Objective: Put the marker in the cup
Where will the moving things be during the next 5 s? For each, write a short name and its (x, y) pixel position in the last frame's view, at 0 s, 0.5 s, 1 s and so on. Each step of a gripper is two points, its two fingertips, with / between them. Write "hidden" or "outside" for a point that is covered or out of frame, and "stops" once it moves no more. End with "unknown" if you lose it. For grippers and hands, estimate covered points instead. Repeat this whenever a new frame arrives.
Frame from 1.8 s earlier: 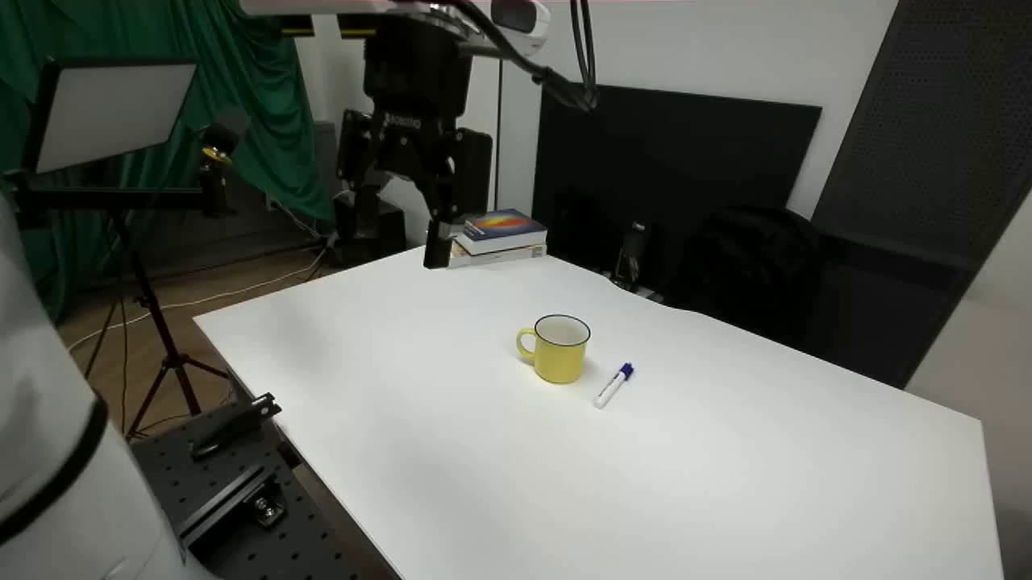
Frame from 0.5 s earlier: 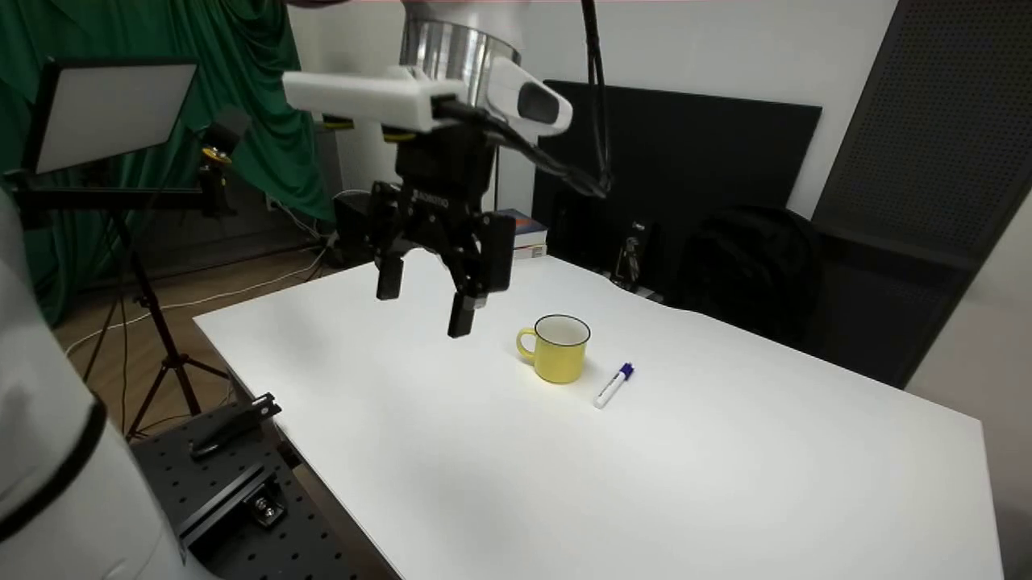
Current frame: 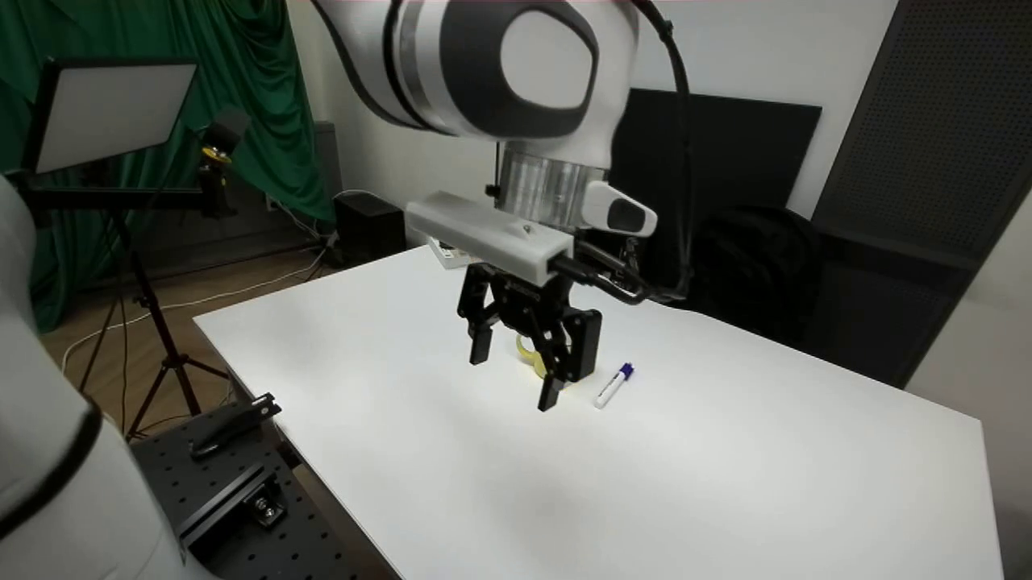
gripper: (545, 402)/(483, 361) (621, 410)/(562, 371) (661, 397)/(605, 364) (672, 385)/(620, 357) (647, 366)/(599, 342) (629, 378)/(583, 356) (634, 390)/(586, 367) (655, 402)/(606, 377) stops

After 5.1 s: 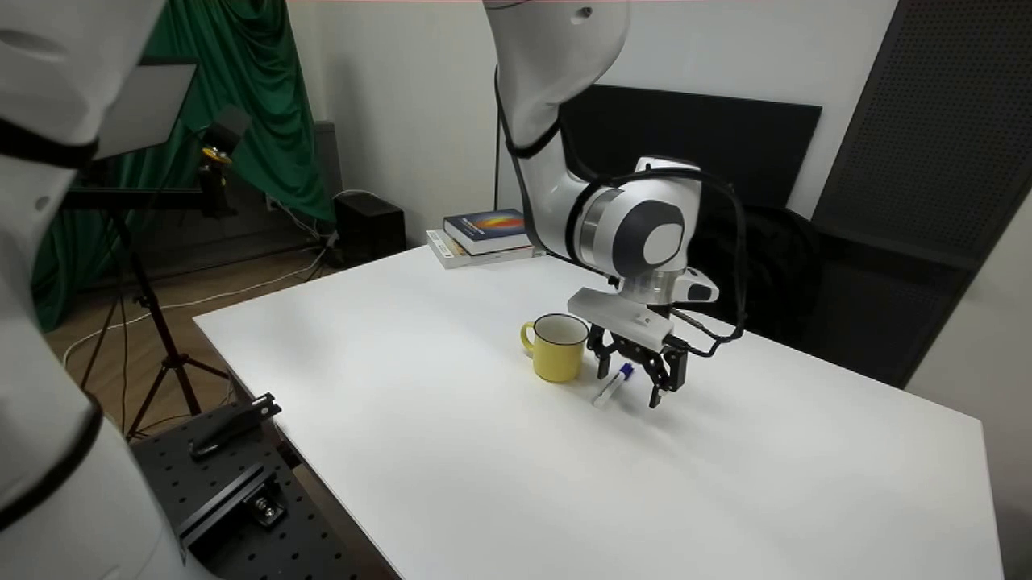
white marker with blue cap: (613, 385) (613, 385) (613, 385) (616, 386) (635, 390) (649, 368) (639, 324) (595, 289) (566, 294) (551, 308) (549, 321)
gripper: (652, 402)/(605, 376) (653, 400)/(606, 375) (641, 407)/(596, 382) (626, 405)/(603, 393) (629, 407)/(620, 402) (646, 383)/(637, 378) (629, 335)/(621, 330) (585, 290)/(579, 284) (551, 281)/(546, 275) (540, 306)/(536, 299) (538, 316)/(534, 309)

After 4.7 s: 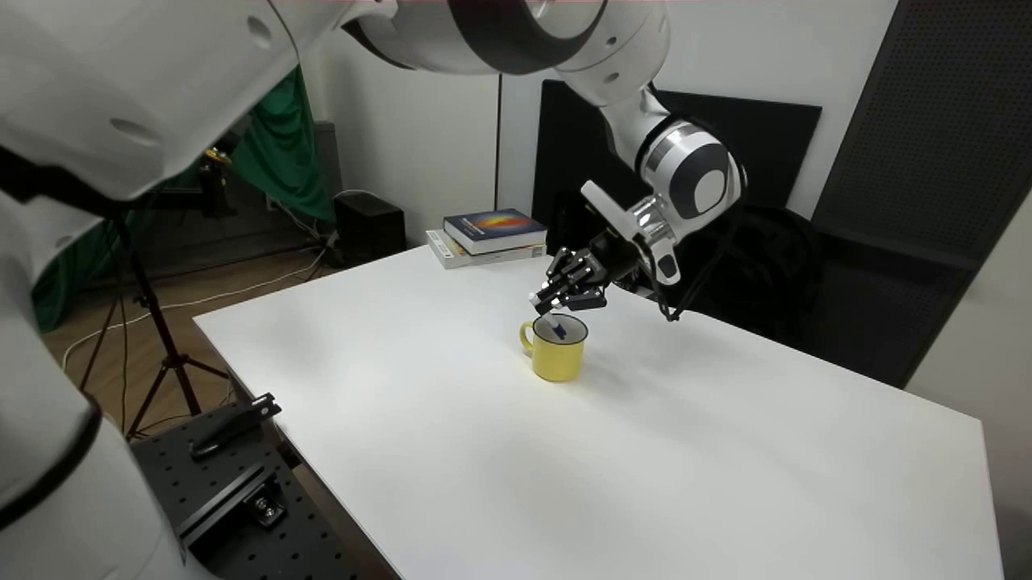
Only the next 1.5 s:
white marker with blue cap: (548, 317) (549, 325) (551, 332) (552, 338)
gripper: (538, 312)/(534, 305) (539, 319)/(535, 311) (550, 324)/(535, 299) (581, 319)/(549, 293)

